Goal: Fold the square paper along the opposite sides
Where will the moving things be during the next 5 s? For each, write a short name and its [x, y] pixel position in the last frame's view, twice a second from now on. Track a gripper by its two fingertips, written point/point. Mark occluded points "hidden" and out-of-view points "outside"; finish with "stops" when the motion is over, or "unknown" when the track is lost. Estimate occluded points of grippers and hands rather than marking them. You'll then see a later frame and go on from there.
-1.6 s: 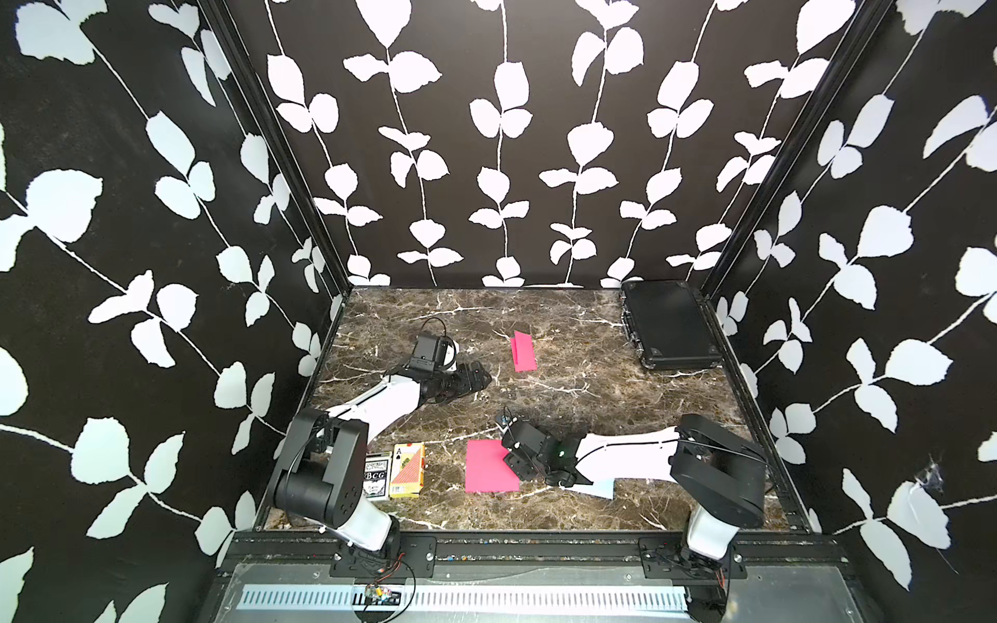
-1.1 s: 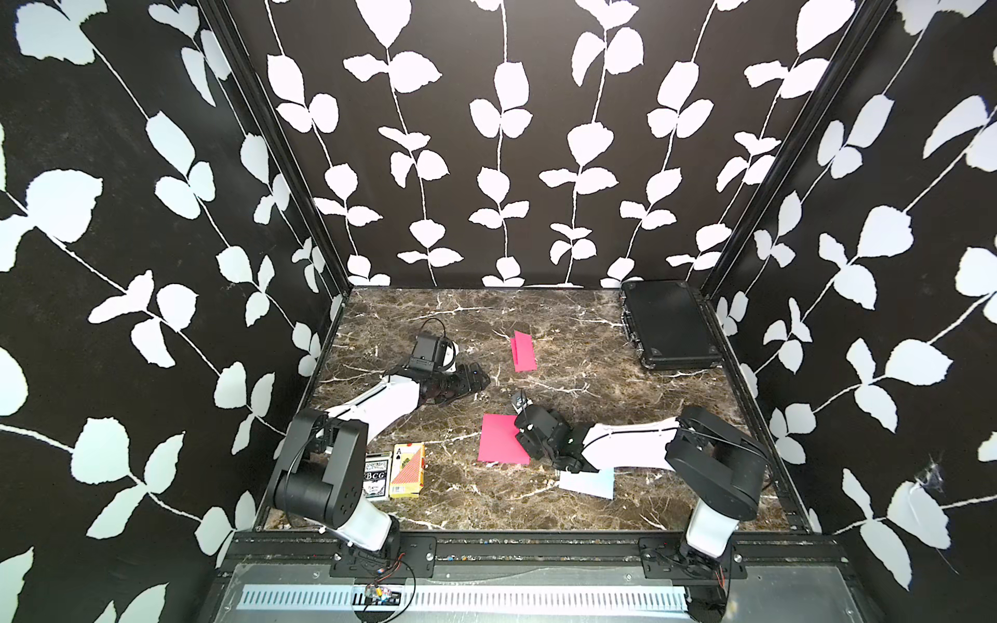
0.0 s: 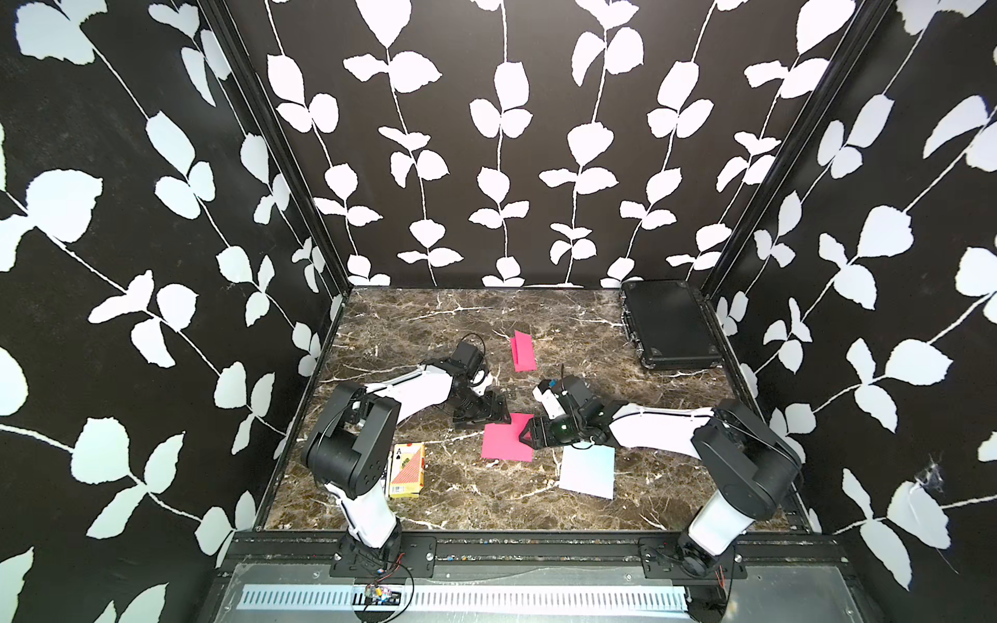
pink square paper: [508, 438] [507, 435] [506, 434] [505, 421] [510, 397] [511, 390] [512, 387] [514, 385] [517, 383] stops
robot's left gripper: [482, 427]/[511, 422] [483, 426]/[511, 421] [489, 426]/[501, 424] [491, 418]/[499, 416] [496, 387]/[502, 383] [499, 382]/[504, 379] [495, 382]/[504, 376] [492, 380]/[508, 370] [500, 372]/[507, 368] stops
robot's right gripper: [521, 439]/[540, 437] [507, 437]/[524, 434] [504, 437]/[521, 434] [516, 420]/[534, 418] [522, 366]/[531, 375] [516, 368]/[520, 377] [517, 370]/[517, 370] [519, 360]/[519, 360] [527, 361]/[527, 362] [531, 363]/[531, 363] [530, 368]/[535, 372]

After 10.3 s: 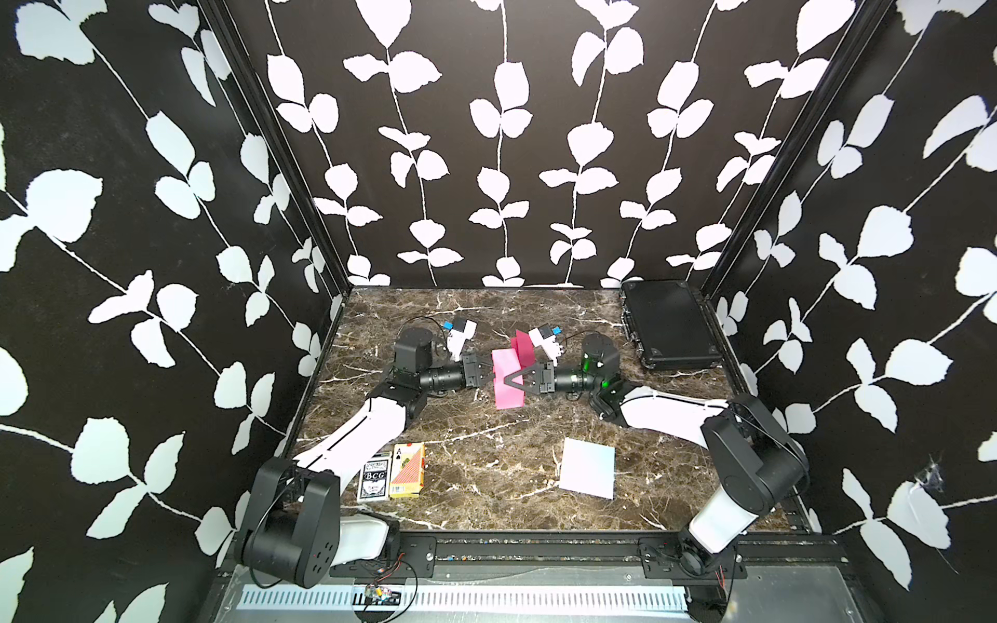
pink square paper: [508, 378] [508, 377] [509, 378] [510, 379] [511, 393] [508, 421] [504, 432] stops
robot's left gripper: [504, 368]/[504, 368] [475, 363]/[487, 358] [496, 373]/[513, 366] [505, 368]/[507, 367] [506, 374]/[506, 374] [505, 416]/[505, 416] [501, 423]/[502, 423] stops
robot's right gripper: [505, 380]/[506, 380] [506, 379]/[506, 379] [507, 379]/[507, 379] [507, 380]/[507, 380] [522, 374]/[526, 374] [536, 417]/[542, 409] [513, 428]/[516, 424] [502, 432]/[503, 430] [504, 438]/[505, 437] [507, 444]/[508, 443] [510, 451]/[510, 450]

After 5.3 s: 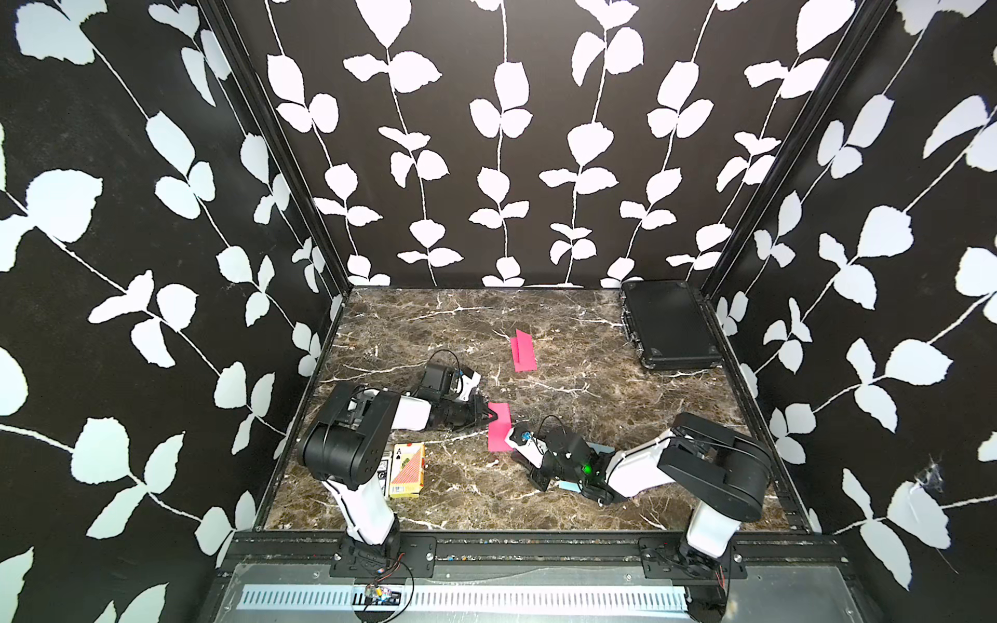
robot's right gripper: [513, 459]/[513, 458] [507, 425]/[508, 424] [500, 415]/[501, 414] [506, 412]/[506, 412] [515, 411]/[515, 410] [498, 401]/[498, 400] [505, 404]/[506, 403] [515, 403]/[515, 402] [502, 416]/[504, 414] [505, 426]/[507, 424] [507, 425]/[508, 423]

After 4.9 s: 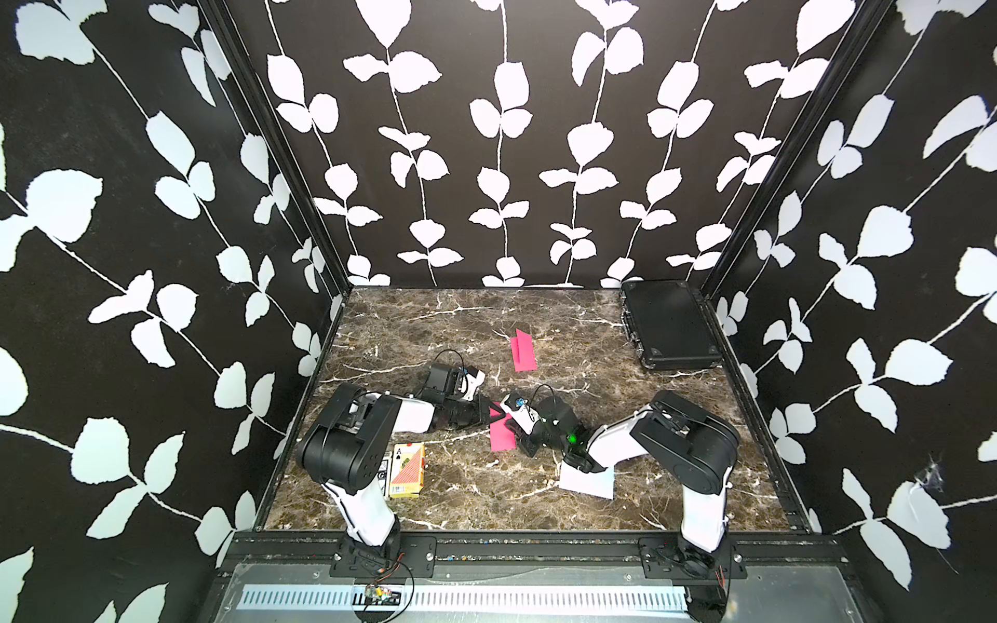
robot's right gripper: [507, 425]/[508, 423] [509, 424]/[510, 422] [504, 425]/[506, 423] [511, 437]/[512, 436] [512, 442]/[513, 440] [513, 444]/[514, 442] [518, 447]/[519, 445] [517, 413]/[518, 412] stops

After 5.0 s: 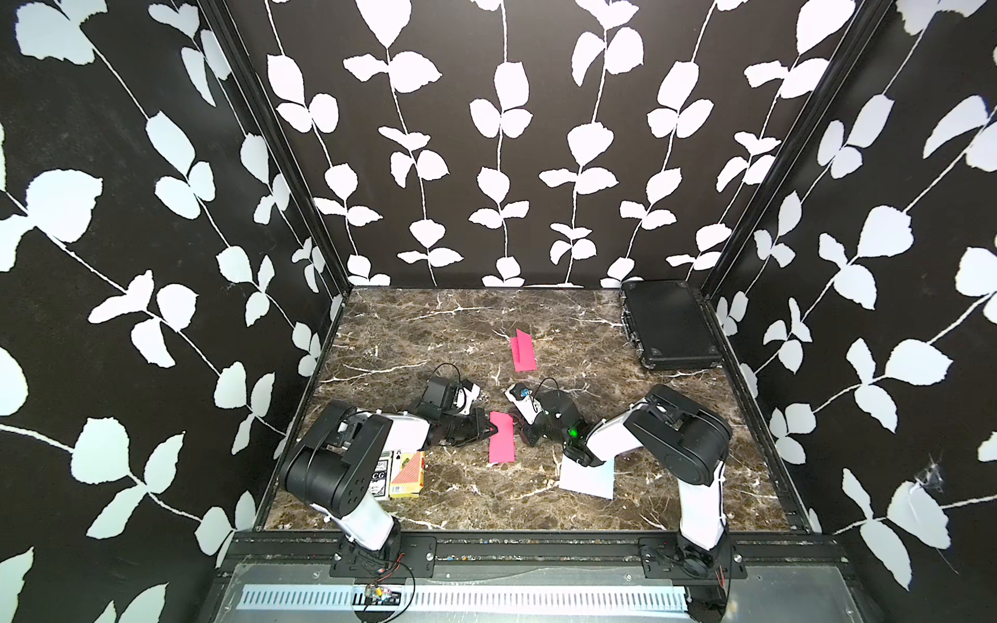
pink square paper: [502, 438] [498, 431] [499, 426] [496, 425] [493, 423] [489, 422] [486, 421] [486, 421] [482, 415] [489, 398] [498, 392]
robot's left gripper: [495, 430]/[496, 430] [491, 424]/[492, 424] [493, 421]/[493, 420] [483, 422]/[483, 421] [484, 418]/[485, 418] [479, 416]/[479, 415] [477, 415]/[478, 415] [477, 415]/[478, 415] [474, 410]/[474, 410] [484, 391]/[485, 391] [499, 383]/[499, 383]
robot's right gripper: [511, 412]/[511, 411] [508, 408]/[508, 407] [500, 418]/[500, 417] [504, 417]/[505, 417] [494, 419]/[495, 418] [500, 431]/[501, 429] [500, 431]/[501, 430] [503, 432]/[504, 431] [510, 434]/[511, 433] [522, 409]/[531, 408] [514, 407]/[520, 412]

